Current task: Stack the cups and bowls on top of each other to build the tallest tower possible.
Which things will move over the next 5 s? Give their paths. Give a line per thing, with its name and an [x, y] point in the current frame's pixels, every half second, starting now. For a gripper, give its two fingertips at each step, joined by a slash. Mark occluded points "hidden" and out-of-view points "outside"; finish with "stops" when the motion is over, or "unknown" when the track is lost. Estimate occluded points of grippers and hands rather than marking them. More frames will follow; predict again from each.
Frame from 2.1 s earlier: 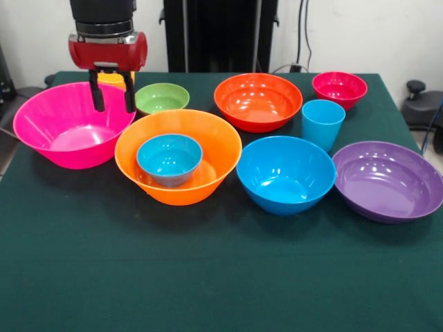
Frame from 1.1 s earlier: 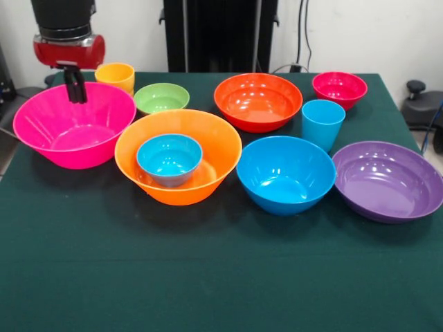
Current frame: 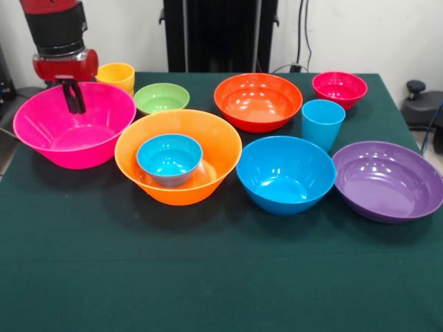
gripper: [83, 114]/[83, 114] [66, 105]/[66, 105] [55, 99]/[55, 99] [49, 102]/[49, 102] [49, 113]/[49, 113] [46, 119]/[46, 119] [38, 112]/[38, 112] [31, 89]/[31, 89] [29, 86]/[29, 86] [17, 83]/[17, 83] [21, 87]/outside

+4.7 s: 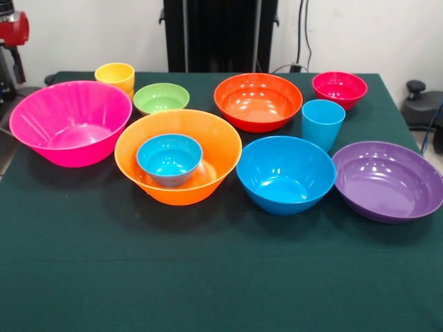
large pink bowl: [71, 124] [71, 124] [71, 124] [71, 124] [71, 124] [72, 124] [72, 122] [73, 116] [48, 59] [43, 7] [57, 8]
stacked yellow cups: [116, 84] [116, 84] [116, 84] [116, 84] [116, 84] [116, 84] [116, 84] [116, 84] [122, 67] [112, 63] [121, 68]
gripper: [16, 84]/[7, 84] [24, 89]/outside [31, 96]/[8, 98] [43, 108]/[21, 111] [53, 120]/[31, 123] [52, 129]/[42, 131] [46, 130]/[44, 131] [38, 116]/[38, 116] [3, 59]/[3, 59] outside outside

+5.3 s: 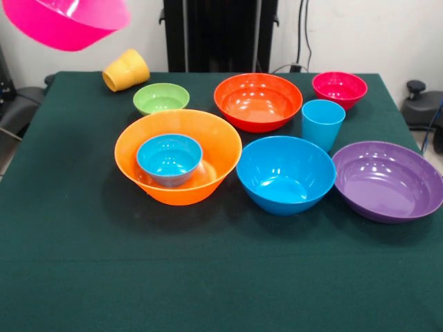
large pink bowl: [65, 8] [93, 26] [120, 35] [135, 51] [147, 65] [155, 87] [160, 114] [164, 124] stops
stacked yellow cups: [126, 71] [132, 76] [134, 77] hidden hidden hidden [134, 77] stops
small blue bowl: [170, 160] [170, 160] [170, 160] [170, 160] [170, 160] [168, 160] [165, 161] [161, 161] stops
gripper: outside [30, 6]/[30, 6] [62, 24]/[62, 24] [81, 44]/[81, 44] [95, 64]/[95, 64] [105, 77]/[105, 77] [122, 80]/[98, 81] [123, 79]/[95, 80] [122, 80]/[94, 81] [125, 100]/[99, 101] [126, 98]/[100, 98]

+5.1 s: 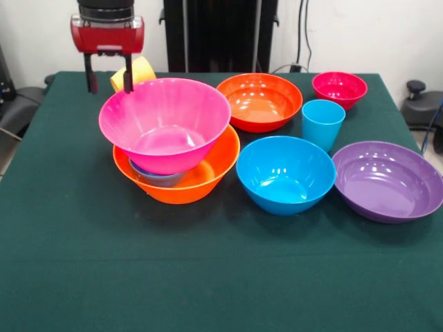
gripper: [128, 92]/[103, 93] [127, 60]/[101, 59] [140, 43]/[113, 40] [212, 45]/[187, 42] [242, 55]/[218, 51] [223, 81]/[200, 78] [210, 88]/[188, 84] [202, 80]/[179, 75] [216, 72]/[193, 66] [246, 68]/[224, 63] [255, 73]/[234, 67]

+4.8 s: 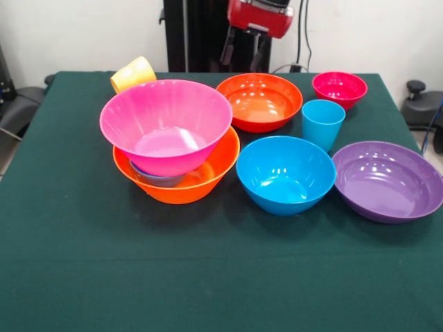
gripper: [252, 70]/[230, 64] [258, 75]/[237, 69] [253, 81]/[231, 75] [228, 78]/[205, 73] [240, 70]/[218, 66] [269, 68]/[246, 64] [283, 69]/[260, 65] [283, 70]/[260, 66] [310, 82]/[289, 77] [320, 87]/[299, 82] [313, 96]/[293, 90]

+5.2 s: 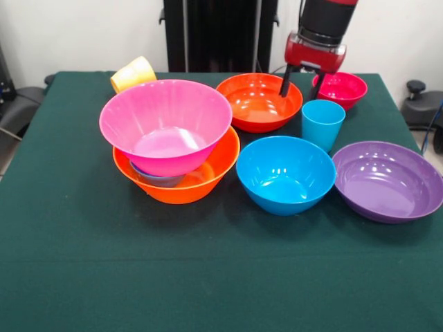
shallow red-orange bowl: [258, 102] [257, 102] [253, 102] [240, 104] [224, 107] [222, 103] [224, 80] [218, 43] [188, 29] [147, 26] [127, 26]
gripper: [308, 104]/[288, 98] [296, 118]/[275, 112] [288, 121]/[268, 114] [270, 121]/[268, 120] [260, 120]/[259, 120] [258, 118]/[258, 118] [267, 64]/[267, 64] [255, 16]/[255, 16] [213, 7]/[213, 7] outside [155, 4]/[155, 4]

